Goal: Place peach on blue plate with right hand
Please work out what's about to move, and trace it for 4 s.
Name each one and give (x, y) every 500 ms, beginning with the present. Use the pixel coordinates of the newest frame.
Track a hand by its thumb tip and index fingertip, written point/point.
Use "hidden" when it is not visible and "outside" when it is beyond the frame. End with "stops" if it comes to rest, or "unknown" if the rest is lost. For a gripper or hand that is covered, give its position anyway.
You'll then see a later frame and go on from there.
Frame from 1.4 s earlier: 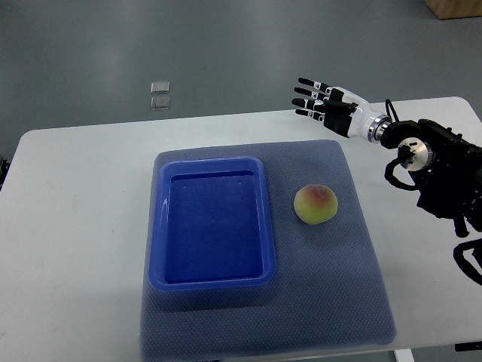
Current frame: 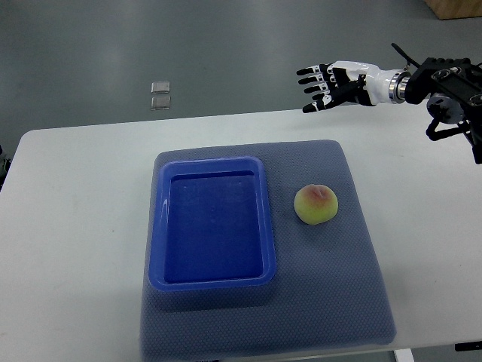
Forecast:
yellow-red peach: (316, 204) (316, 204) (316, 204) (316, 204) (316, 204) (316, 204) (304, 188) (231, 202) (198, 214)
white and black robot hand: (304, 110)/(297, 72) (303, 144)/(288, 102) (302, 179)/(278, 132) (313, 203)/(283, 157) (320, 218)/(286, 173) (326, 222)/(293, 182) (313, 205)/(285, 171) (242, 219)/(211, 185) (212, 231)/(176, 200)

